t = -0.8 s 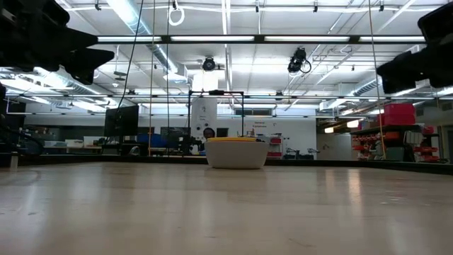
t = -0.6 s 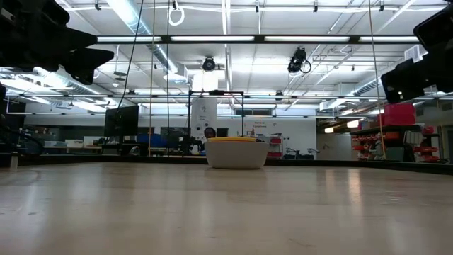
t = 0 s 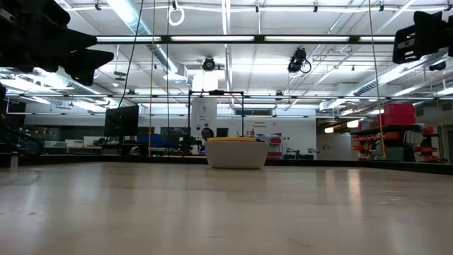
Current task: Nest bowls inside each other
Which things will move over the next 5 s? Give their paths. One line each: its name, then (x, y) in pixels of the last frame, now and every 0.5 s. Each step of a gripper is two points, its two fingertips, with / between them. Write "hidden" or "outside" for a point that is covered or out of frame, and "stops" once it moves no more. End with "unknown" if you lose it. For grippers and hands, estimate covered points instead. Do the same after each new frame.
robot's left gripper: (113, 60)/(97, 47) (116, 62)/(103, 49) (117, 63)/(104, 50) (121, 67)/(115, 57) (121, 66)/(114, 56) stops
robot's right gripper: outside/(415, 19) (414, 29)/(386, 44) (372, 51)/(360, 59) (376, 51)/(360, 61) (375, 55)/(360, 65) stops

